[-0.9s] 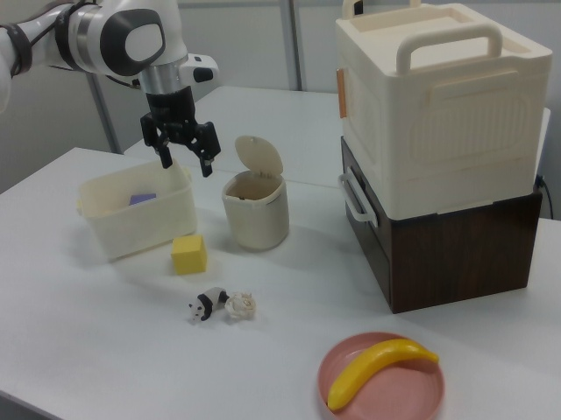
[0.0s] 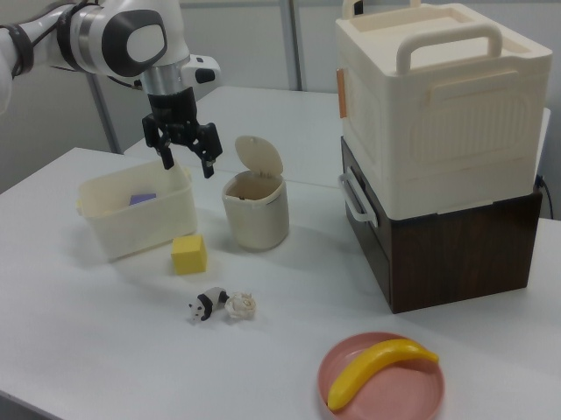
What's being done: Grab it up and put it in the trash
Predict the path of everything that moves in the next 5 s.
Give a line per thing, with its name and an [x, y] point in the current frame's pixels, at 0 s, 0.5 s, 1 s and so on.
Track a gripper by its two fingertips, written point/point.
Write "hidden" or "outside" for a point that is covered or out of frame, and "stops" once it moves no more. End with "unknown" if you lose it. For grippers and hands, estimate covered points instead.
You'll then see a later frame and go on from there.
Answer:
toy panda: [209, 304] [209, 304] [209, 304] [209, 304] [209, 303] [209, 302] [214, 295] [222, 284] stops
gripper: [208, 175]/[171, 167] [209, 177]/[172, 170] [215, 190]/[176, 187] [220, 241]/[180, 239] [220, 289]/[182, 288] [221, 317]/[188, 317] [208, 317]/[195, 318] [204, 313]/[201, 313] [223, 293]/[197, 295] [257, 275]/[215, 283] [254, 299]/[221, 306]

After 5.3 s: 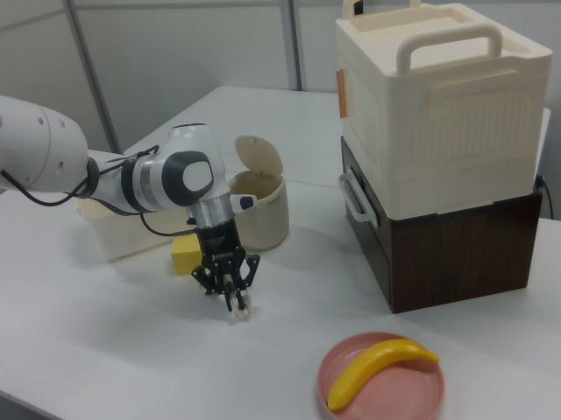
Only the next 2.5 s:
crumpled white paper ball: [239, 305] [246, 246] [252, 188] hidden hidden hidden
gripper: [244, 307]/[232, 310] [250, 265]/[246, 265] [250, 190]/[247, 190] [254, 180]/[238, 176] [255, 169]/[224, 162] [210, 171]/[177, 165]

